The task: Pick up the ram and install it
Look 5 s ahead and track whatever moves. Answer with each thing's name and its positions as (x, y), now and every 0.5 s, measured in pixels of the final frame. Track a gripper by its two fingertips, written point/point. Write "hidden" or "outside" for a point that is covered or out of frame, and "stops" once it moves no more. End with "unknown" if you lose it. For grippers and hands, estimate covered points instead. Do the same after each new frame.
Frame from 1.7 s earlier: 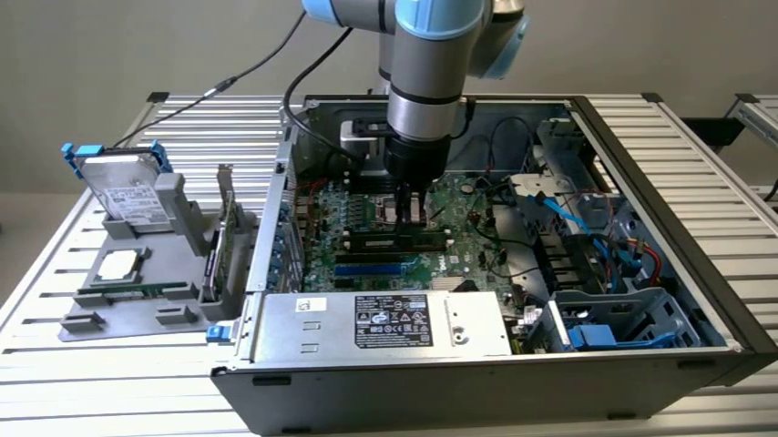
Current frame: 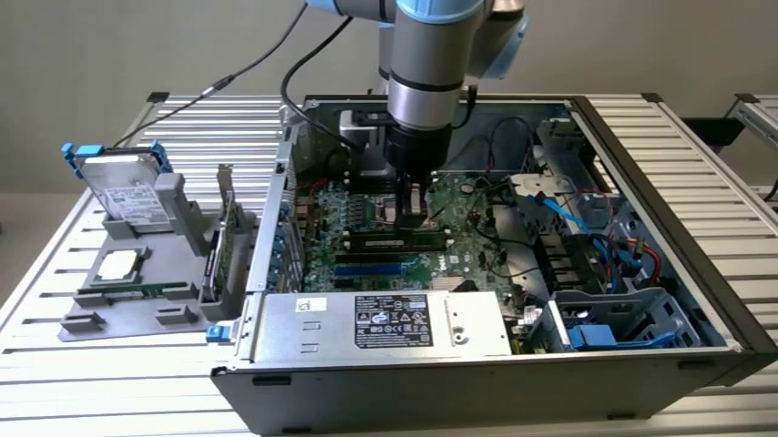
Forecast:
gripper: (402, 229)/(402, 236) (402, 225)/(402, 232) (402, 223)/(403, 230) (402, 226)/(402, 227) (402, 226)/(402, 227) (402, 226)/(402, 227) (402, 226)/(402, 227) (411, 226)/(411, 226) (421, 226)/(421, 226) stops

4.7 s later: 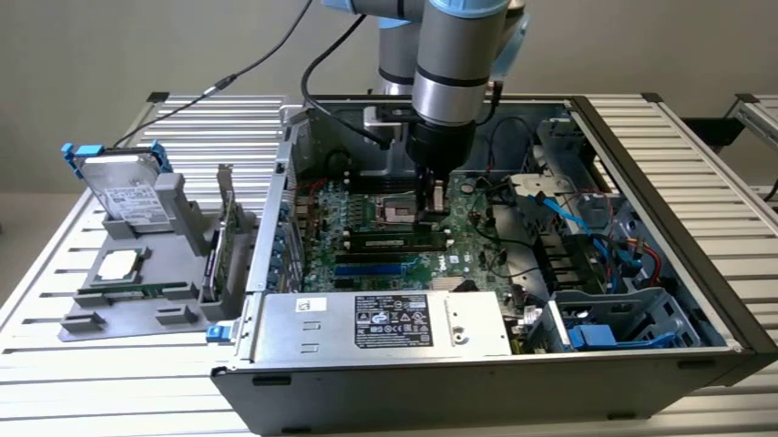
gripper: (421, 230)/(421, 230) (421, 231)/(421, 231) (421, 232)/(421, 232) (421, 232)/(421, 232) (421, 233)/(421, 233) (421, 234)/(421, 235) (421, 233)/(421, 233) (421, 226)/(421, 226) (414, 226)/(414, 226) (403, 226)/(403, 226) (393, 226)/(393, 226)

